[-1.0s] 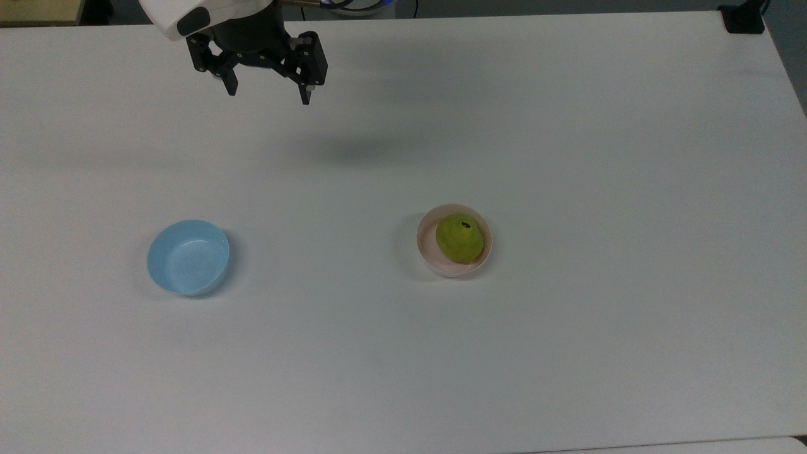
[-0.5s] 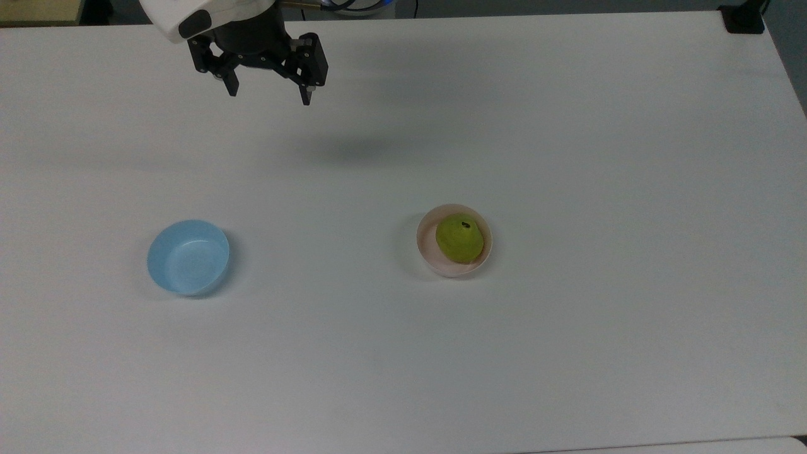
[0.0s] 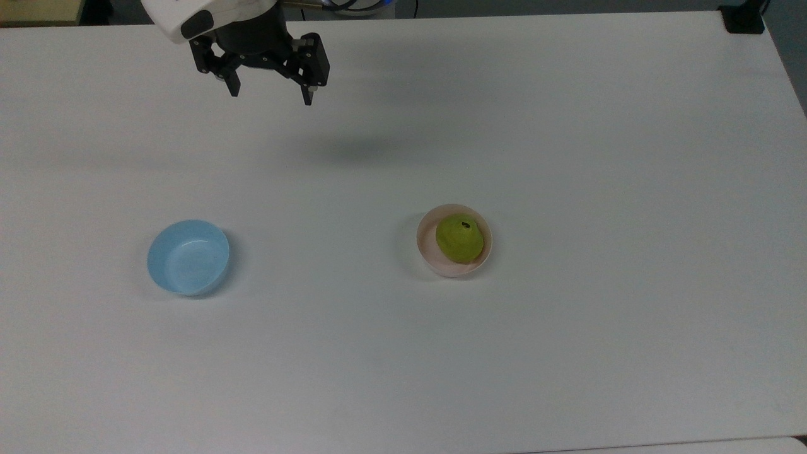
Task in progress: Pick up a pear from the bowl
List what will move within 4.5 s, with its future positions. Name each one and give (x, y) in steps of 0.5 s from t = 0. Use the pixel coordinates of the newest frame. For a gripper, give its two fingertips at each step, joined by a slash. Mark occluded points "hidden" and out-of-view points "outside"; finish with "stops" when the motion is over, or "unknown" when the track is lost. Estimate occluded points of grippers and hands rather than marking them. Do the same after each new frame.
green pear: (460, 238) (460, 238) (460, 238) (460, 238) (460, 239) (459, 240) (416, 202) (304, 201) (297, 235) (303, 249)
gripper: (242, 94)/(307, 102) (309, 114)/(375, 115) (382, 188)/(443, 183) (431, 234)/(487, 229) (439, 242)/(483, 238) (444, 244)/(479, 241) (406, 195)/(447, 194) (260, 194)/(301, 196) (282, 238)/(318, 240) (277, 245)/(326, 247)

